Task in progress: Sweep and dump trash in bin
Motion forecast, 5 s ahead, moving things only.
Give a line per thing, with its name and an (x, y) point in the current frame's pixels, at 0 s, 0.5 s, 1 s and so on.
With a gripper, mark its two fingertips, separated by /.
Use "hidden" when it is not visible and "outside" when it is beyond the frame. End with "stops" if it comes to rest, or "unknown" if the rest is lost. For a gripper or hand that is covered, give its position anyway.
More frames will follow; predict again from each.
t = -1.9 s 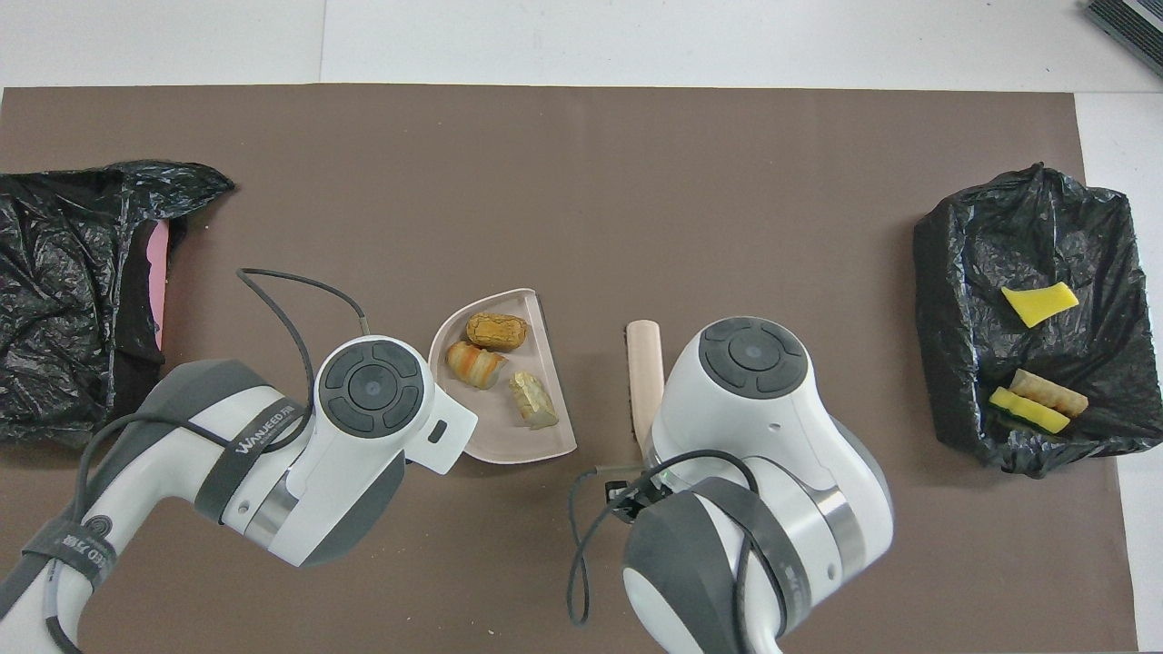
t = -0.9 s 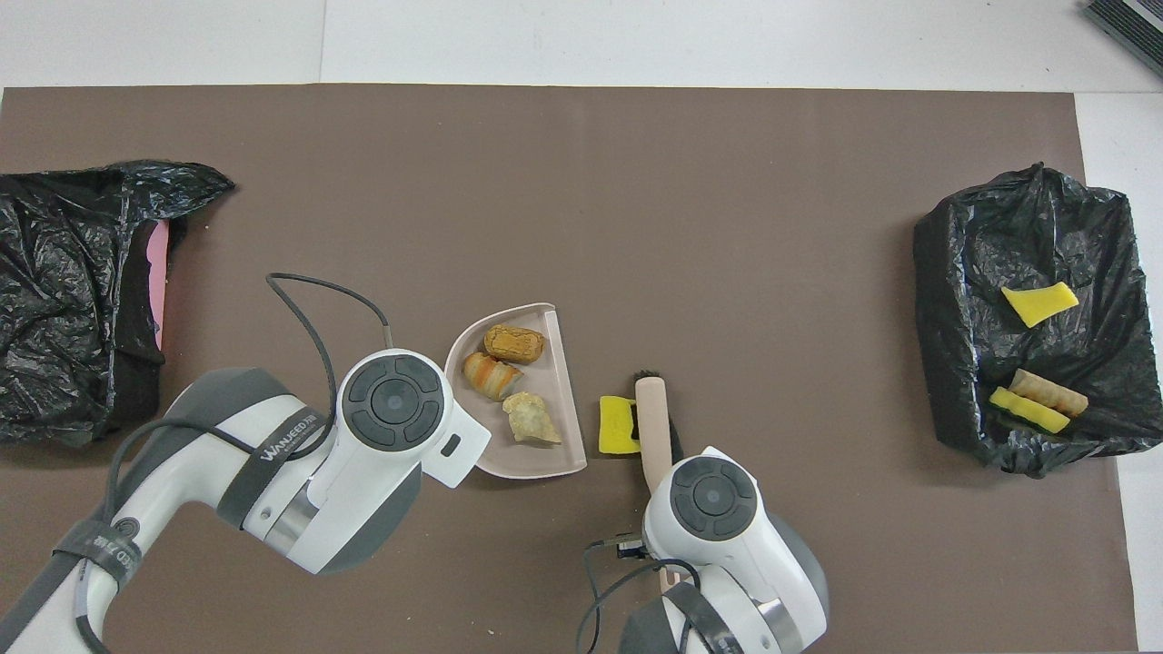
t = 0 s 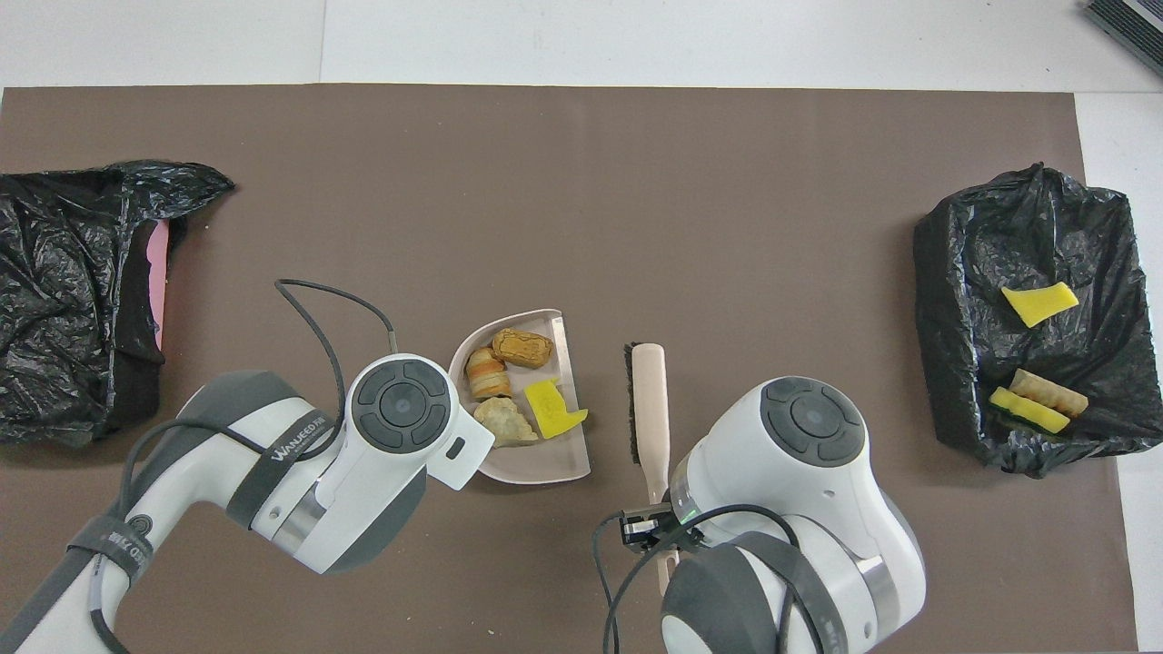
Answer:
beige dustpan: (492, 396) (480, 384) (407, 362) (253, 342) (83, 346) hidden hidden (0, 282) hidden hidden (36, 315)
beige hand brush: (654, 465) (670, 525) (646, 536) (629, 553) stops
yellow sponge piece: (554, 409) (540, 398) (479, 377) (343, 360) (174, 371) hidden hidden (50, 320) (33, 363) stops
golden brown nugget: (521, 347) (507, 336) (450, 309) (316, 283) (146, 283) hidden hidden (6, 240) (36, 265) (28, 266) (24, 267)
striped orange pastry: (487, 374) (473, 364) (411, 336) (273, 315) (101, 319) hidden hidden hidden (3, 291) stops
pale lumpy food piece: (503, 421) (489, 411) (424, 388) (281, 372) (106, 381) hidden hidden (5, 336) (17, 325) stops
robot's left gripper: (407, 428)/(403, 405) (395, 418)/(391, 395) (326, 386)/(323, 362) (151, 366)/(148, 339) outside outside outside outside outside outside outside
robot's right gripper: (670, 542)/(650, 545) (689, 607)/(667, 608) (671, 612)/(649, 611) (628, 632)/(608, 631) (646, 625)/(626, 625) (653, 555)/(592, 554) (791, 360)/(710, 355) (1045, 294)/(943, 303) (1155, 355)/(1043, 363) (1149, 371)/(1037, 381) outside/(1070, 375)

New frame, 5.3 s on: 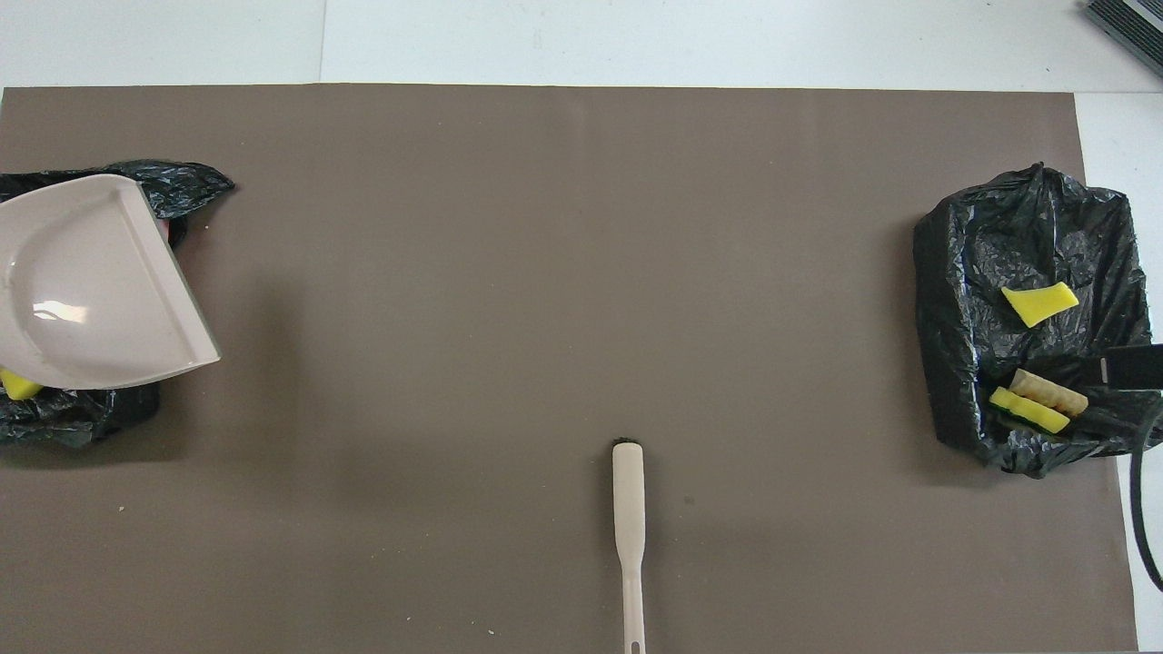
beige dustpan: (76, 282) (264, 294) (427, 275) (515, 268) (564, 260) (577, 254) (593, 253) (599, 259) stops
robot's left gripper: outside (186, 369)/(164, 352) (389, 350)/(366, 341) (513, 320)/(490, 317) (577, 310)/(555, 310) (598, 302)/(576, 303) (616, 309)/(595, 311) (632, 307)/(575, 313) (547, 285)/(476, 299) (395, 281)/(317, 288) (186, 292)/(95, 282)
robot's right gripper: outside/(1101, 372) outside/(1105, 371) outside/(1094, 365) outside/(1104, 354) stops

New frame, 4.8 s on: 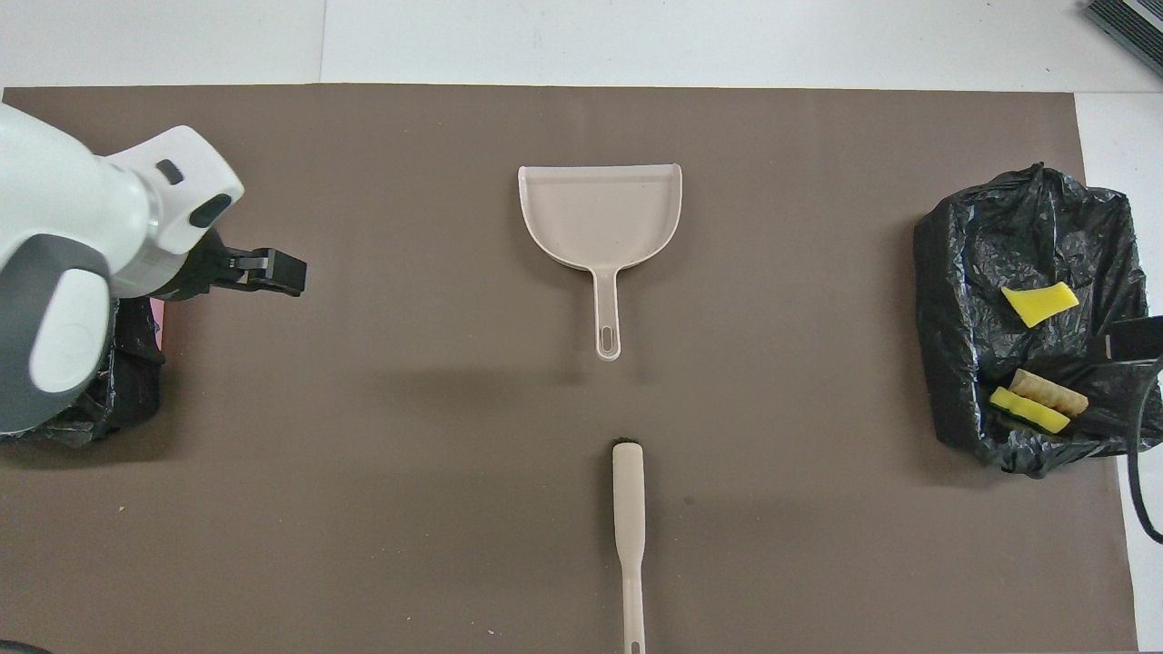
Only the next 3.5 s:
robot's left gripper: (292, 283)/(207, 281) (70, 300)/outside (2, 294)/outside (12, 298)/outside (16, 297)/outside (39, 296)/outside (45, 296)/outside (58, 297)/outside

